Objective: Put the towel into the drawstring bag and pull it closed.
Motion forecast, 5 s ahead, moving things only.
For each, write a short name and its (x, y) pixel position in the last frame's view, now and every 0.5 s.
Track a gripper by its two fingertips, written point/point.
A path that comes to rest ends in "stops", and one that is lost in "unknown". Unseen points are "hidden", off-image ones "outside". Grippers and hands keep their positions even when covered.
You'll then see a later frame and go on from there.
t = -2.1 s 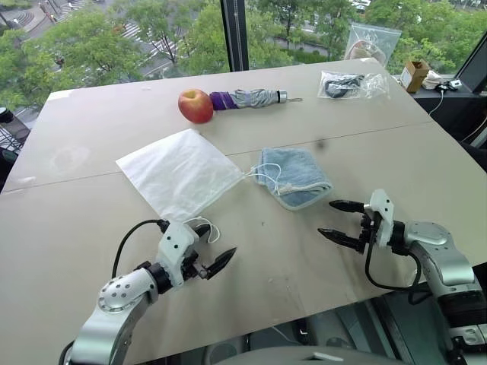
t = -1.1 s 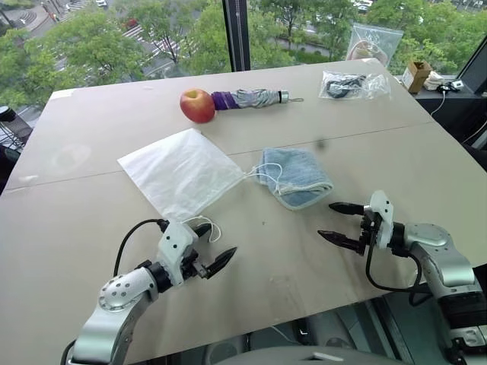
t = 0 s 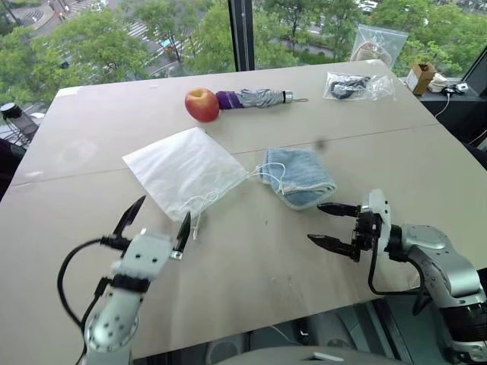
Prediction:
white drawstring bag: (186, 172) (185, 170) (183, 169) (183, 170) (183, 170) (182, 169) (180, 167) (175, 162) (170, 157) (172, 151) (181, 149)
left gripper: (146, 195)/(189, 211) (170, 178)/(206, 197) (177, 172)/(208, 194) (132, 179)/(172, 193) (178, 157)/(215, 176) (192, 167)/(222, 187) (181, 168)/(212, 189) (172, 166)/(198, 186) (176, 166)/(181, 172) (176, 148)/(179, 151) (200, 139)/(202, 142)
right gripper: (317, 206)/(307, 236) (316, 208)/(306, 236) (317, 209)/(305, 237) (317, 208)/(307, 236) (317, 207)/(306, 235) (317, 206)/(306, 234) (317, 205)/(305, 232) (317, 201)/(304, 228) (319, 178)/(301, 202) (315, 162)/(298, 172) (300, 174)/(296, 177)

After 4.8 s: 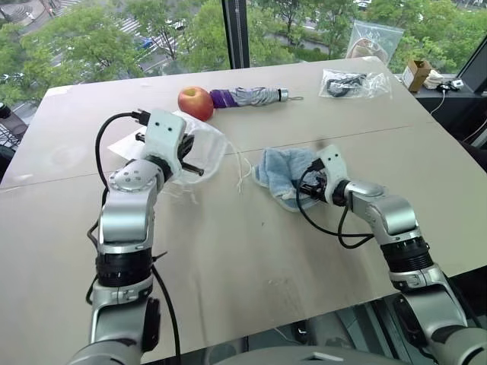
white drawstring bag: (174, 148) (191, 152) (191, 126) (192, 99) (198, 90) (196, 95) (195, 101) (208, 114) (210, 91) (227, 90) (247, 123)
light blue towel: (289, 177) (296, 167) (277, 164) (258, 160) (247, 147) (248, 158) (248, 169) (243, 182) (241, 153) (250, 128) (255, 138)
left gripper: (192, 135)/(194, 138) (213, 146)/(215, 149) (228, 153)/(229, 156) (243, 161)/(244, 164) (255, 165)/(257, 168) (255, 144)/(256, 147) (254, 122)/(255, 126) (254, 132)/(255, 135) (257, 156)/(258, 159) (261, 157)/(263, 160) (264, 138)/(265, 141)
right gripper: (298, 181)/(294, 184) (303, 164)/(300, 167) (282, 162)/(280, 165) (262, 159)/(259, 162) (258, 148)/(256, 151) (257, 160)/(255, 163) (256, 171)/(255, 175) (247, 181)/(245, 184) (251, 160)/(249, 163) (267, 135)/(263, 140) (268, 125)/(261, 134)

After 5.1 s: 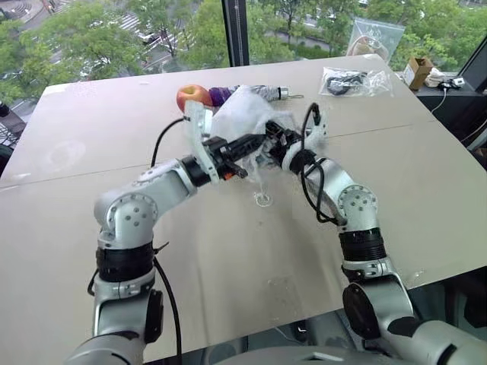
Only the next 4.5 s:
white drawstring bag: (251, 129) (247, 145) (249, 147) (250, 148) (252, 149) (250, 149) (250, 147) (256, 143) (263, 141) (263, 141)
light blue towel: (256, 140) (252, 148) (254, 150) (257, 153) (260, 156) (262, 162) (262, 161) (259, 156) stops
left gripper: (265, 135)/(266, 138) (248, 125)/(250, 127) (251, 128)/(253, 131) (246, 137)/(253, 142) (241, 147)/(255, 155) (246, 185)/(258, 194) (246, 189)/(252, 193) (215, 175)/(220, 176) (176, 163)/(181, 164) (183, 174)/(206, 185)
right gripper: (268, 122)/(261, 133) (274, 140)/(256, 154) (290, 150)/(275, 158) (302, 132)/(296, 136) (315, 113)/(312, 116) (315, 110)/(312, 112) (313, 110)/(309, 112) (316, 120)/(311, 124) (319, 138)/(312, 146) (326, 179)/(310, 198)

